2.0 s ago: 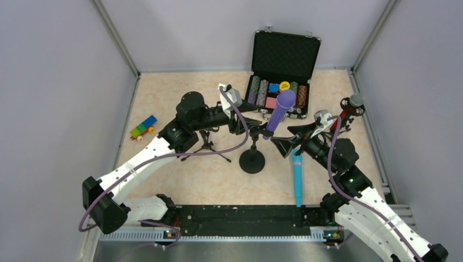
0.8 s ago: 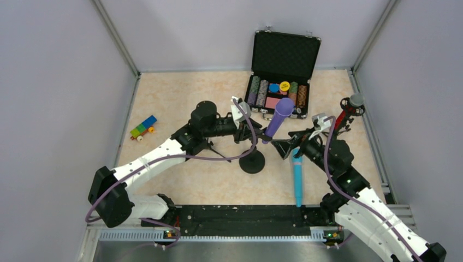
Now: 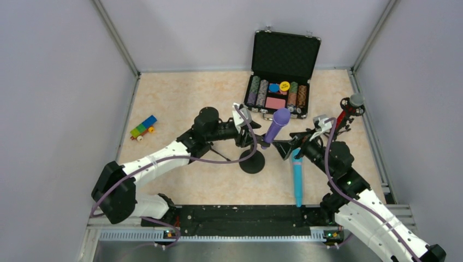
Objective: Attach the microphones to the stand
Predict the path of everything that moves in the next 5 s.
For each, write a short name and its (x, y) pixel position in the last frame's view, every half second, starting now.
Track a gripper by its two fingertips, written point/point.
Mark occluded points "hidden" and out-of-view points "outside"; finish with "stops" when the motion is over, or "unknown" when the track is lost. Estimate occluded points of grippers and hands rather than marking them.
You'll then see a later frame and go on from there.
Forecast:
purple microphone: (276, 126) (276, 125) (276, 125) (274, 124) (274, 124) (274, 123) (274, 120) (274, 118) (276, 112) (280, 104) (285, 96)
black round-base microphone stand: (253, 156) (253, 156) (253, 156) (253, 156) (252, 156) (252, 155) (252, 155) (252, 154) (253, 151) (256, 145) (260, 138)
robot's left gripper: (261, 127)/(264, 138) (247, 102)/(260, 124) (228, 100)/(245, 119) (226, 130)/(238, 150) (236, 143)/(244, 162) (239, 144)/(248, 162) (244, 143)/(253, 160) (253, 141)/(258, 151) (258, 145)/(259, 150) (260, 137)/(263, 141) (264, 125)/(267, 130)
robot's right gripper: (273, 140)/(289, 133) (273, 140)/(289, 133) (273, 140)/(289, 134) (272, 140)/(288, 134) (271, 140)/(287, 134) (275, 142)/(292, 137) (278, 141)/(295, 137) stops

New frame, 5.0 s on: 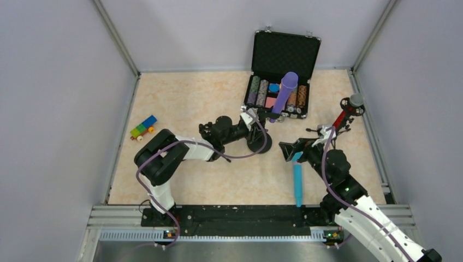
purple microphone: (285, 95) (280, 85) (274, 80) (276, 81) (278, 83) (277, 84) (276, 89) (276, 93) stops
black round-base microphone stand: (260, 137) (258, 129) (252, 124) (255, 124) (256, 125) (257, 126) (259, 133) (260, 140) stops
robot's left gripper: (265, 124)/(267, 129) (261, 116)/(265, 120) (255, 112)/(259, 115) (258, 112)/(261, 116) (259, 110)/(265, 119) (257, 110)/(267, 126) (259, 126)/(269, 145) (252, 138)/(263, 156) (240, 146)/(252, 163) (226, 152)/(240, 166) (216, 144)/(234, 156)
robot's right gripper: (280, 142)/(298, 138) (280, 142)/(298, 138) (280, 142)/(298, 138) (280, 142)/(299, 138) (281, 142)/(299, 138) (281, 142)/(299, 138) (281, 142)/(298, 139) (280, 144)/(297, 141) (278, 147)/(295, 144) (272, 154)/(288, 151) (268, 163)/(283, 160)

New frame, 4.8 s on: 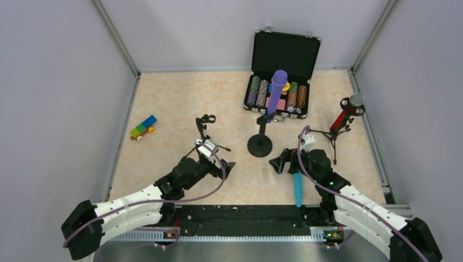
black tripod microphone stand: (205, 135) (205, 135) (205, 135) (205, 135) (206, 135) (207, 135) (208, 135) (215, 146) (223, 155) (228, 158) (229, 158)
robot's left gripper: (218, 150)/(235, 162) (214, 127)/(233, 140) (210, 105)/(230, 120) (199, 98)/(218, 110) (194, 117)/(211, 127) (197, 114)/(213, 124) (204, 117)/(211, 122) (211, 129)/(216, 135) (226, 140)/(230, 148) (232, 142)/(236, 149) (230, 133)/(239, 155)
robot's right gripper: (270, 160)/(285, 157) (266, 165)/(280, 163) (260, 159)/(274, 159) (256, 152)/(269, 153) (257, 148)/(271, 150) (266, 147)/(281, 147) (272, 149)/(288, 149) (274, 150)/(291, 150) (275, 150)/(293, 151) stops

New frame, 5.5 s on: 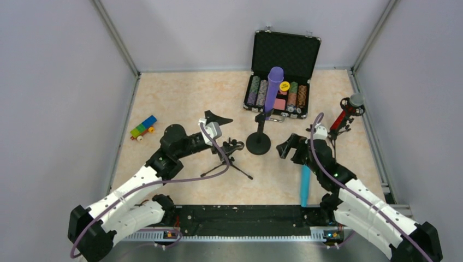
blue microphone: (306, 177) (306, 177) (306, 177) (304, 177) (300, 171) (304, 169) (304, 167) (296, 164) (289, 161) stops
robot's right gripper: (278, 146)/(295, 150) (283, 141)/(302, 146) (296, 148)/(314, 156) (296, 159)/(309, 164) (295, 154)/(304, 157) (291, 147)/(311, 151) (291, 158)/(310, 163) (295, 159)/(303, 161) (281, 151)/(293, 154) (279, 152)/(293, 154) (283, 153)/(290, 154)

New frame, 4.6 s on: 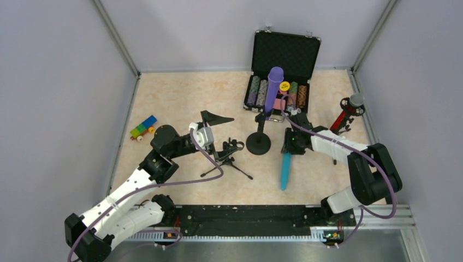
blue microphone: (287, 161) (286, 161) (285, 161) (292, 163) (298, 144) (309, 124) (305, 122) (290, 123) (278, 117) (266, 111) (259, 110)
robot's left gripper: (234, 120)/(242, 146) (233, 120)/(241, 146) (233, 120)/(241, 146) (229, 118)/(240, 141) (225, 114)/(241, 128) (216, 106)/(232, 114) (207, 103)/(220, 107) (207, 107)/(217, 115) (215, 119)/(221, 138) (227, 132)/(227, 155) (228, 134)/(228, 157)
robot's right gripper: (284, 153)/(290, 154) (281, 153)/(291, 155) (282, 153)/(290, 154) (289, 155)/(296, 156) (298, 129)/(306, 130) (306, 114)/(314, 112) (300, 114)/(309, 112) (285, 116)/(292, 112) (272, 112)/(277, 106) (261, 107)/(266, 99) (253, 107)/(258, 99)

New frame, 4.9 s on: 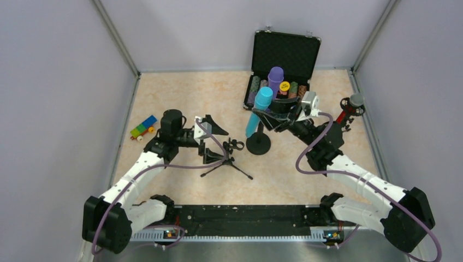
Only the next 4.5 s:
blue microphone: (259, 110) (258, 109) (257, 112) (255, 116) (253, 120) (251, 122) (249, 123) stops
robot's right gripper: (254, 107)/(259, 99) (252, 107)/(257, 98) (251, 110)/(255, 102) (250, 115)/(254, 106) (247, 117)/(251, 109) (246, 121)/(249, 112) (243, 121)/(247, 113) (241, 122)/(246, 114) stops

